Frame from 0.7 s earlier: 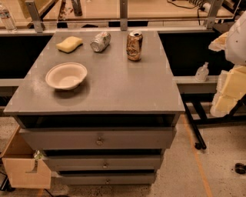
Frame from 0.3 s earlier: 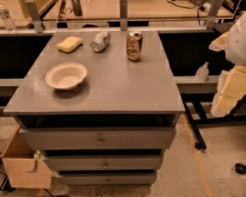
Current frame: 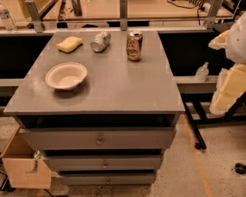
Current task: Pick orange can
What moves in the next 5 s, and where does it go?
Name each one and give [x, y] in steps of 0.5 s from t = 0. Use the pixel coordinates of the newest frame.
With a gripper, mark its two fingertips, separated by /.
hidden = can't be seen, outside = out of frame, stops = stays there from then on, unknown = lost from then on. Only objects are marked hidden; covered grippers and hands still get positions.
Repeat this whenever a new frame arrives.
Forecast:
robot gripper: [216, 113]/[212, 109] [207, 93]/[204, 89] [196, 82]/[194, 78] [185, 75]/[183, 71] [174, 68]/[173, 64] [146, 60]/[147, 55] [133, 54]/[135, 49] [127, 51]/[130, 45] [124, 50]/[127, 44] [123, 50]/[126, 43] [123, 49]/[126, 41]

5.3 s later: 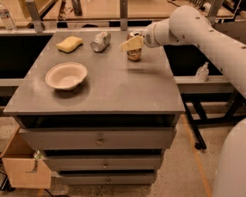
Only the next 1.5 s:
orange can: [135, 46] [133, 46] [132, 43] [132, 40]
robot gripper: [120, 48]/[126, 38] [120, 44]/[127, 36] [122, 40]/[127, 33] [123, 37]/[127, 30]

